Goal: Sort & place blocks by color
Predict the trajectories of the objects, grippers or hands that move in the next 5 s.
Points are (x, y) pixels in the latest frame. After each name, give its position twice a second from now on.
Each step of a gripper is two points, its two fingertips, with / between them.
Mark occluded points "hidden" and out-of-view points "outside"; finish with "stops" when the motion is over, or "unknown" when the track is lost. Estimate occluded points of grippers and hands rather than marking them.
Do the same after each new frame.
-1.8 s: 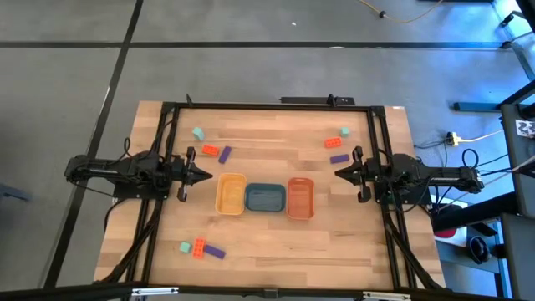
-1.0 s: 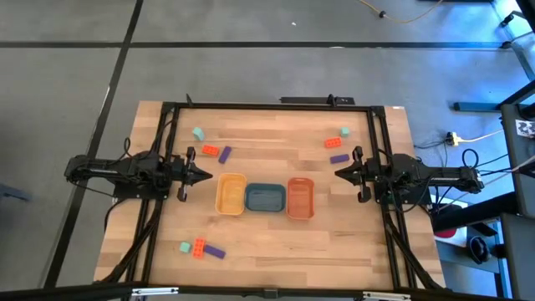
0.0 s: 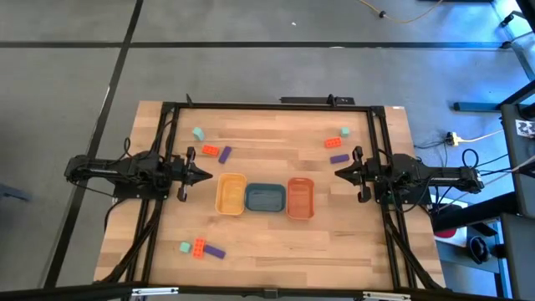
robot's left gripper: (213, 178)/(213, 178) (213, 178)/(213, 178) (213, 178)/(213, 178) (213, 177)/(213, 177) (211, 182)/(211, 182) (209, 161)/(209, 163) (209, 140)/(214, 150) (205, 137)/(206, 149) (213, 147)/(209, 158) stops

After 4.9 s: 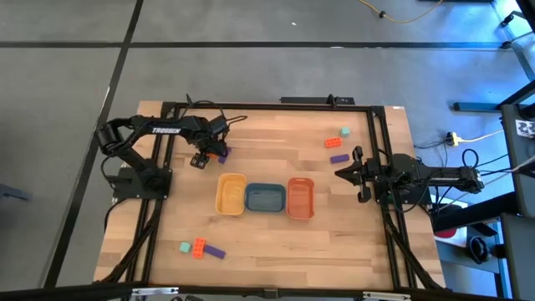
orange toy brick: (210, 153) hidden hidden (244, 145) (244, 145) (244, 145) (245, 153) (246, 157) (247, 156) (258, 161) (258, 161)
robot's left gripper: (212, 149)/(207, 160) (209, 152)/(208, 157) (234, 116)/(236, 122) (246, 137)/(248, 143) (247, 141)/(249, 147) (247, 143)/(249, 149) (249, 153)/(249, 160) (249, 155)/(249, 161) (252, 155)/(252, 161) (262, 159)/(262, 166) (262, 159)/(262, 166)
robot's right gripper: (335, 174)/(335, 173) (335, 174)/(335, 173) (335, 174)/(335, 173) (335, 174)/(335, 173) (335, 174)/(335, 173) (339, 170)/(339, 169) (356, 147)/(355, 146) (302, 160)/(302, 157) (270, 165)/(270, 148) (254, 168)/(256, 151) (254, 163)/(255, 153)

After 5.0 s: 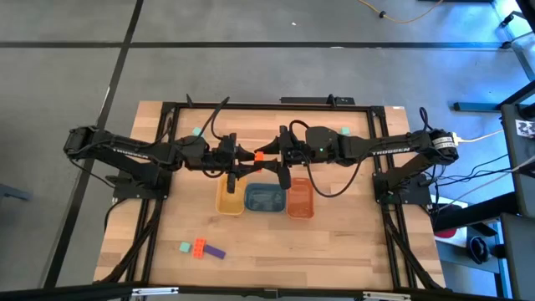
orange toy brick: (258, 161) (259, 162) (288, 157) (299, 166) (303, 178) (300, 190) stops
robot's left gripper: (262, 159)/(262, 166) (262, 157)/(262, 168) (238, 147)/(239, 158) (227, 147)/(227, 158) stops
robot's right gripper: (254, 163)/(255, 153) (255, 164)/(256, 155) (285, 159)/(286, 150) (303, 169)/(304, 161) (301, 172)/(302, 164) (294, 193)/(299, 187) (295, 190)/(303, 187) (295, 191)/(303, 188) (294, 193)/(304, 188) (311, 176)/(319, 167) (308, 165)/(308, 152)

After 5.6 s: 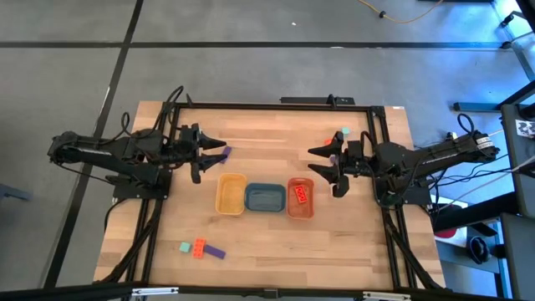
robot's left gripper: (226, 144)/(228, 155) (226, 157)/(229, 166) (205, 228)/(214, 232) (197, 240)/(208, 243) (193, 240)/(205, 243) (195, 239)/(207, 242) stops

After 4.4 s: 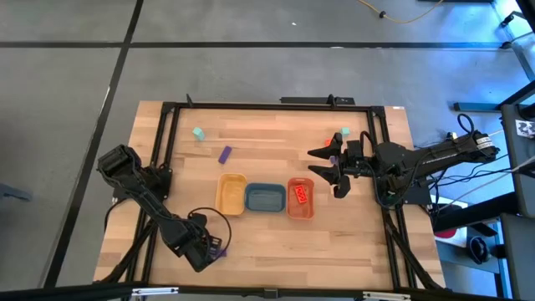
orange toy brick: hidden hidden hidden (213, 187) (241, 159) (244, 161) (248, 160) (256, 163) (264, 167) (271, 170) (275, 170)
robot's left gripper: (195, 240)/(207, 244) (198, 240)/(206, 242) (200, 233)/(206, 235) (216, 176)/(219, 181) (242, 151)/(242, 157) (243, 151)/(242, 158) (249, 151)/(248, 157) (269, 159)/(269, 166) stops
robot's right gripper: (309, 166)/(308, 153) (309, 166)/(308, 153) (309, 166)/(308, 153) (309, 166)/(308, 153) (309, 166)/(308, 152) (309, 166)/(308, 152) (297, 168)/(297, 156) (275, 178)/(276, 166) (266, 181)/(267, 169) stops

